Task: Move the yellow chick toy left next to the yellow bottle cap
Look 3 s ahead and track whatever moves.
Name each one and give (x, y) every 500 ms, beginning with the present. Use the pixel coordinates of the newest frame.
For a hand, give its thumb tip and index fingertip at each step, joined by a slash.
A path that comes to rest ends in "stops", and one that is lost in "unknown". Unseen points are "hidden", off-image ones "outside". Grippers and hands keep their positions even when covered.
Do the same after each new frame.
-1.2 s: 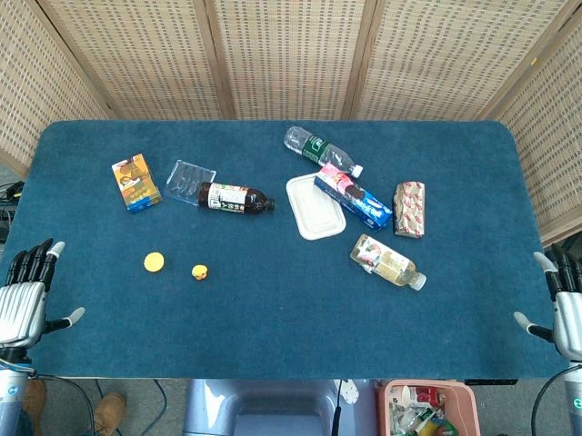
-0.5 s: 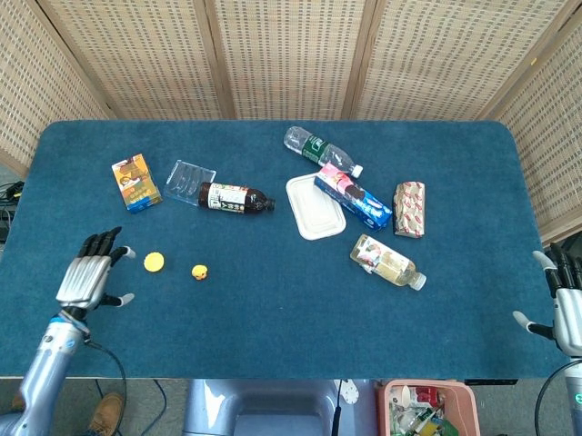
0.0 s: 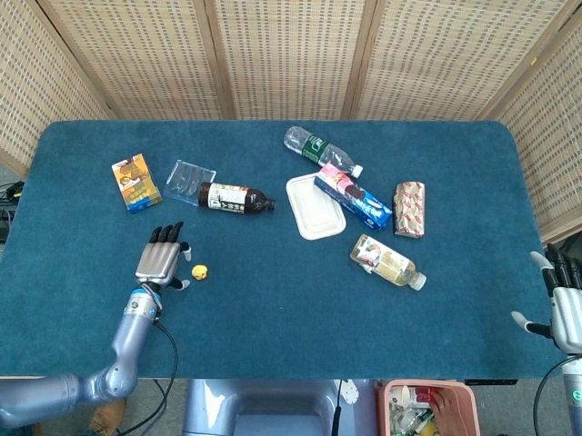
yellow chick toy: (199, 272) (199, 272) (198, 270) (186, 259) (160, 254) (148, 260) (152, 260)
left robot hand: (188, 282)/(189, 260) (200, 282)/(201, 262) (200, 279)/(200, 263) (187, 268)/(187, 252) (161, 263)/(161, 246) (149, 269)/(149, 253) (153, 268)/(153, 253)
human hand: (430, 404)/(435, 393) (400, 428)/(406, 421) outside outside outside outside outside

